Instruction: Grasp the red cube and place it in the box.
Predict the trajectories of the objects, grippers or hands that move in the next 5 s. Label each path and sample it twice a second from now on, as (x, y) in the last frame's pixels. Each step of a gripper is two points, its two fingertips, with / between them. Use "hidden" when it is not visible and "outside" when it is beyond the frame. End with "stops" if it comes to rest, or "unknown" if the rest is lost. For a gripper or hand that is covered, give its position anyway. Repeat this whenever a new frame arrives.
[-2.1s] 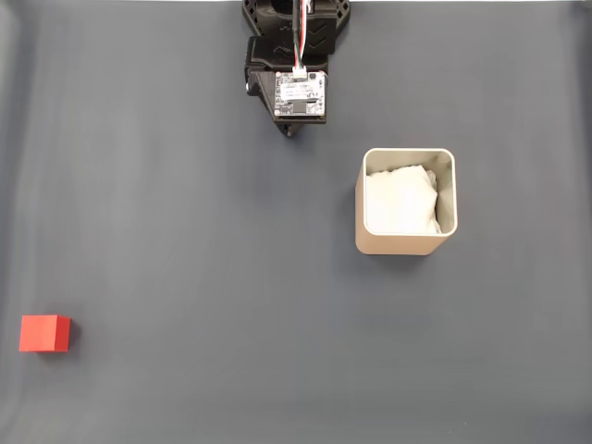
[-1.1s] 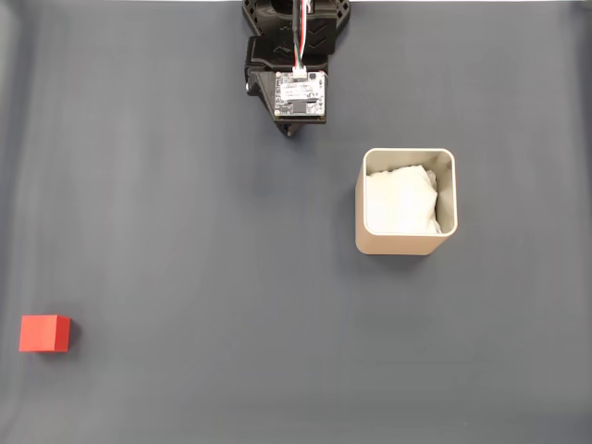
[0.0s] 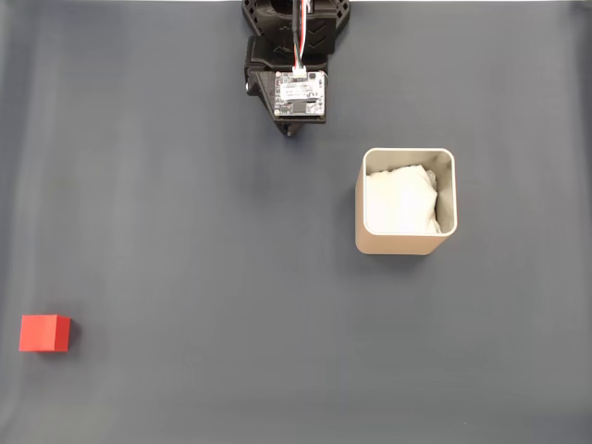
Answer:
black robot gripper: (287, 135)/(291, 136) (289, 134)/(293, 135) (291, 172)/(298, 174) (266, 192)/(272, 194) (207, 213)/(215, 217) (83, 238)/(91, 244) (10, 264)/(17, 270) (8, 278)/(31, 299) (8, 274)/(68, 314) (4, 286)/(78, 337) (5, 296)/(83, 350)

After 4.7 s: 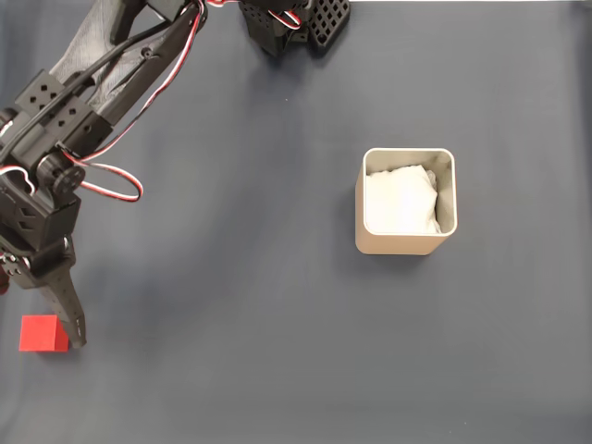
red cube: (44, 333) (44, 333) (44, 333) (44, 333) (44, 333) (44, 333) (14, 320) (10, 315) stops
black robot gripper: (2, 293)/(80, 347) (7, 299)/(86, 350) (11, 303)/(93, 349) (10, 306)/(94, 351) (5, 310)/(91, 355) (3, 314)/(72, 354) (2, 313)/(21, 330) (5, 309)/(17, 319) (15, 287)/(38, 314) (4, 263)/(33, 305) (0, 261)/(29, 314)

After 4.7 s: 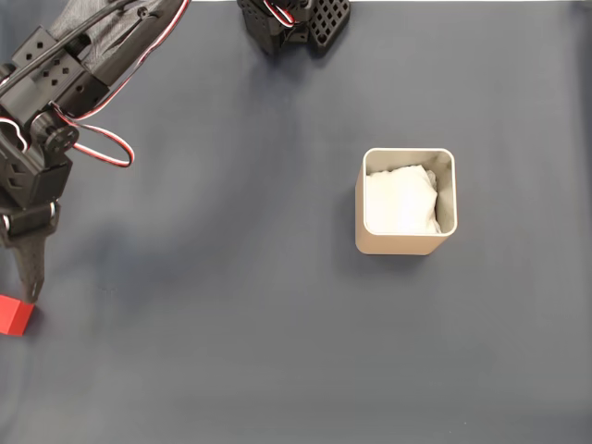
red cube: (10, 315) (10, 315) (10, 315) (10, 315) (10, 315) (10, 315) (9, 315) (8, 314) (6, 314) (4, 314) (19, 304)
black robot gripper: (0, 253)/(31, 302) (0, 267)/(28, 322) (0, 280)/(24, 343) (0, 291)/(23, 359) (0, 293)/(29, 355) (0, 295)/(36, 353) (0, 297)/(41, 352) (0, 299)/(40, 349) (0, 301)/(30, 342) (0, 303)/(20, 334) (11, 291)/(39, 320)

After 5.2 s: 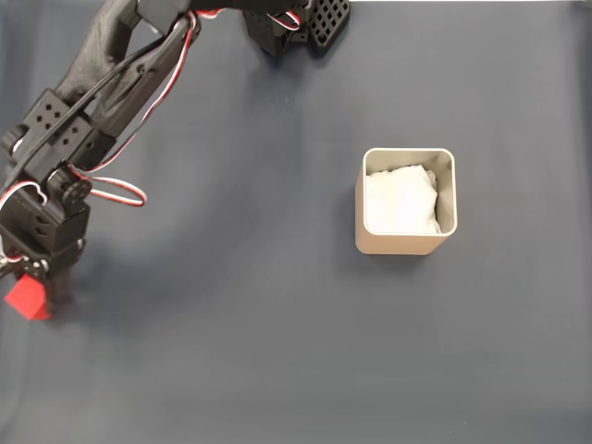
red cube: (30, 298) (90, 281) (151, 264) (221, 244) (290, 218) (340, 197) (378, 184) (399, 176) (411, 170) (423, 165) (426, 163)
black robot gripper: (18, 282)/(53, 312) (75, 271)/(115, 293) (132, 260)/(178, 274) (199, 244)/(249, 248) (267, 220)/(316, 217) (317, 203)/(365, 193) (355, 192)/(401, 175) (376, 186)/(421, 165) (390, 181)/(433, 159) (404, 176)/(446, 153) (407, 174)/(449, 151)

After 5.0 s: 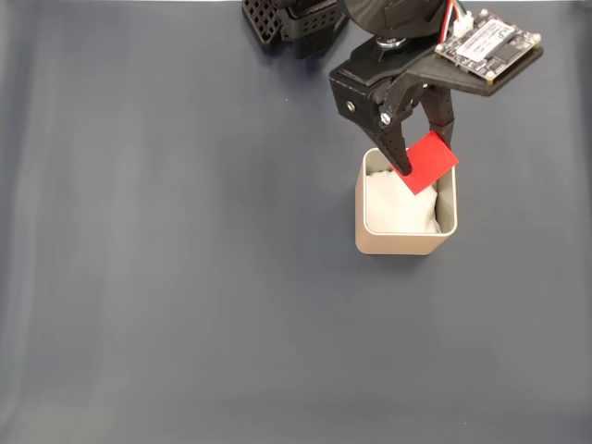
red cube: (426, 163) (426, 171) (405, 192) (389, 206) stops
black robot gripper: (407, 174)/(449, 151) (405, 181)/(450, 160) (404, 186)/(490, 130) (403, 190)/(514, 112) (401, 190)/(498, 128) (386, 193)/(456, 154) (317, 202)/(324, 202) (265, 187)/(272, 189) (272, 160)/(278, 162) (278, 153)/(285, 154) (280, 147)/(286, 151)

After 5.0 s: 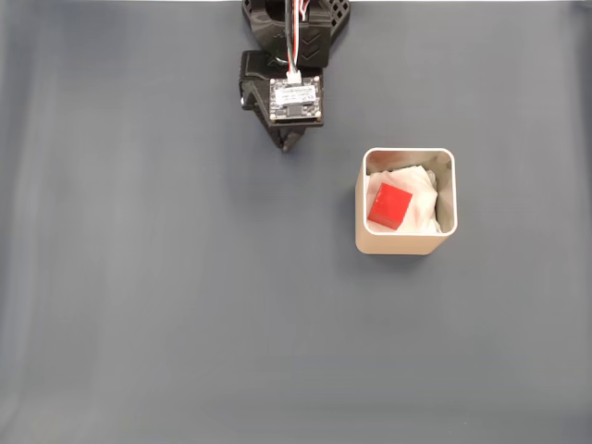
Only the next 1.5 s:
black robot gripper: (280, 147)/(286, 151) (288, 136)/(293, 138) stops

